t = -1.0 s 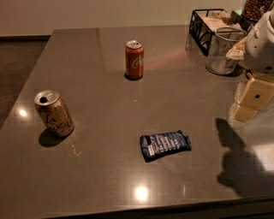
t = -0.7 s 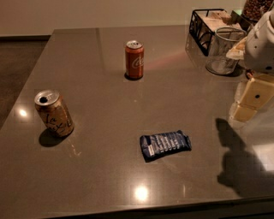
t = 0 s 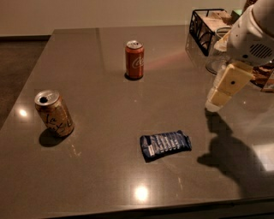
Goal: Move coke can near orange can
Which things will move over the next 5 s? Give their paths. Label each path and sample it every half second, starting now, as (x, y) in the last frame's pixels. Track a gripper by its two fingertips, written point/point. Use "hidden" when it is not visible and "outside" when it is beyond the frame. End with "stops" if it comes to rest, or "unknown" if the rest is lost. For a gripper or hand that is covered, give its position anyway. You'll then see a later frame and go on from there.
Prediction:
red coke can: (135, 60) (135, 60) (135, 60) (135, 60) (135, 60) (135, 60) (135, 60) (134, 61) (133, 61) (129, 64) (118, 72)
robot gripper: (211, 108)/(216, 46) (187, 96)/(195, 43) (164, 86)/(178, 38) (144, 80)/(161, 38) (128, 75)/(148, 37) (126, 70)/(144, 38) (124, 65)/(140, 38) (121, 64)/(136, 40) (124, 61)/(132, 46) (120, 64)/(128, 49) (110, 73)/(118, 56)

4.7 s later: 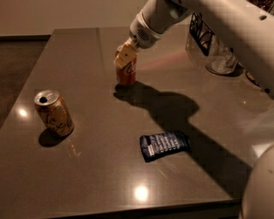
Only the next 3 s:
red coke can: (126, 65) (114, 76) (104, 85) (95, 94) (85, 103) stops
robot gripper: (117, 65)/(125, 50) (106, 78)/(115, 59) (96, 88)/(105, 67) (87, 98)/(96, 75) (77, 108)/(86, 83) (75, 113)/(84, 82) (75, 119)/(83, 73)

